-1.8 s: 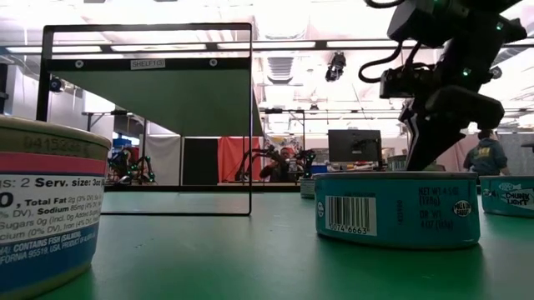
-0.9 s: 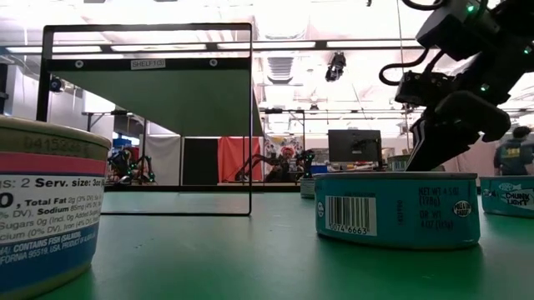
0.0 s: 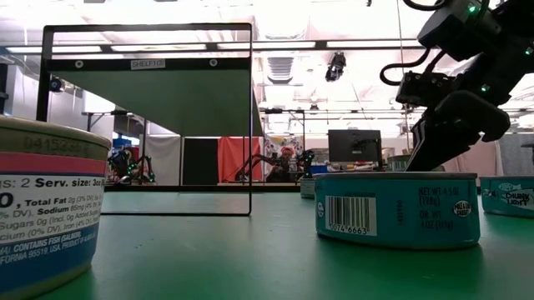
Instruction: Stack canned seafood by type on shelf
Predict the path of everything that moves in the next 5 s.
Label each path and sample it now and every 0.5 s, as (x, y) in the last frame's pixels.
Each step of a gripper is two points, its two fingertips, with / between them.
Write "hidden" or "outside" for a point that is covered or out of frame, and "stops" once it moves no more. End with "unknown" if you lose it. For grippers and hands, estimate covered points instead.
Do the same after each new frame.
white and green seafood can: hidden hidden hidden hidden (403, 169) (419, 170) (427, 170) (427, 169) (426, 168) (422, 158) (418, 147)
robot's right gripper: (426, 210)/(426, 210) (423, 210)/(423, 210) (407, 159)/(407, 159) (426, 170)/(425, 170) (434, 185)/(434, 185) (447, 198)/(447, 197) (470, 180)/(469, 180) (431, 109)/(428, 109) (429, 109)/(393, 113) (443, 143)/(404, 143) (439, 156)/(412, 154)

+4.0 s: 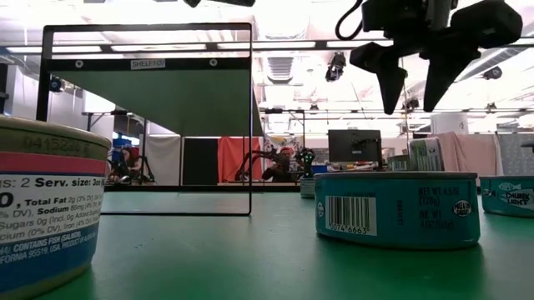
white and green seafood can: (426, 168) (422, 158) (418, 147) (399, 124) (321, 55) (262, 27) (244, 54) (243, 65) (243, 71) (243, 76) (237, 77)
robot's left gripper: outside outside outside outside outside outside (152, 4)/(152, 4) stops
robot's right gripper: (429, 109)/(393, 113) (443, 143)/(404, 143) (439, 156)/(412, 154) (408, 93)/(393, 97) (326, 21)/(324, 33) (268, 19)/(269, 37) (257, 46)/(259, 64) (255, 59)/(258, 76) (254, 61)/(259, 81) (252, 61)/(259, 88) (250, 56)/(257, 85)

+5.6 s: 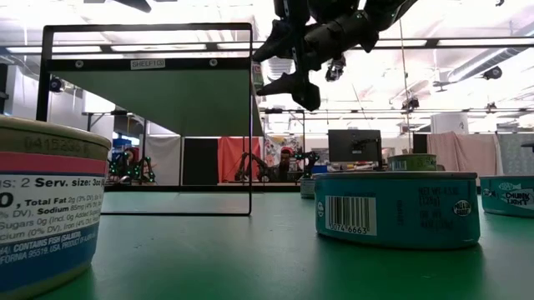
white and green seafood can: (234, 78) (233, 83) (233, 83) (233, 83) (231, 80) (228, 71) (226, 66) (226, 66) (226, 66) (219, 64) (218, 64)
robot's left gripper: (154, 8)/(154, 8) (154, 8)/(154, 8) (157, 6)/(157, 6) outside outside outside outside outside outside stops
robot's right gripper: (250, 64)/(258, 90) (247, 62)/(254, 85) (259, 72)/(262, 79) (259, 96)/(259, 96) (238, 88)/(238, 88) (234, 83)/(234, 83) (246, 69)/(247, 69) (274, 66)/(274, 66) (270, 65)/(270, 65) (255, 79)/(255, 79) (260, 85)/(260, 85)

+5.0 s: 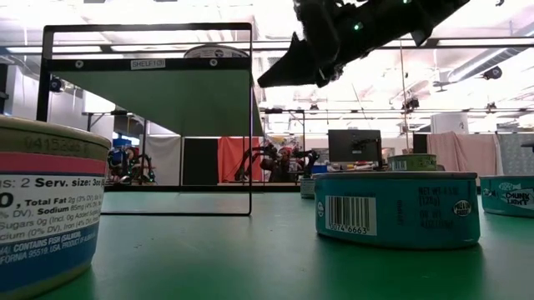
robot's right gripper: (260, 85)/(260, 85) (242, 70)/(242, 70) (227, 74)/(227, 74) (227, 74)/(227, 74) (261, 58)/(261, 58) (326, 39)/(326, 39) (410, 75)/(410, 75) (485, 84)/(485, 84) outside outside outside

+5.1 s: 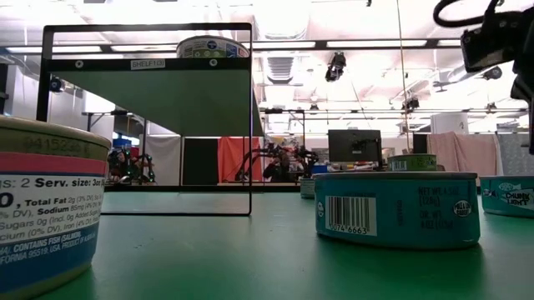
teal tuna can with barcode: (396, 210) (396, 210) (396, 210) (396, 210) (396, 210) (390, 209) (384, 208) stops
robot's right gripper: outside (504, 109)/(504, 110) outside outside outside outside (500, 84)/(500, 84) outside outside outside outside

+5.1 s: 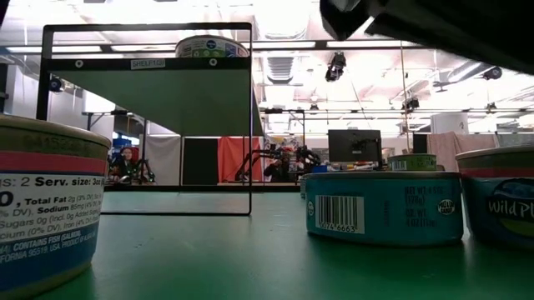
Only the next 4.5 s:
blue and pink Wild Planet can: (514, 197) (514, 197) (514, 197) (514, 197) (513, 196) (512, 193) (510, 190) (510, 188) (514, 184) (520, 181)
robot's left gripper: outside outside outside (529, 70)/(529, 70) outside (532, 122)/(532, 122) (532, 125)/(532, 125) outside outside outside

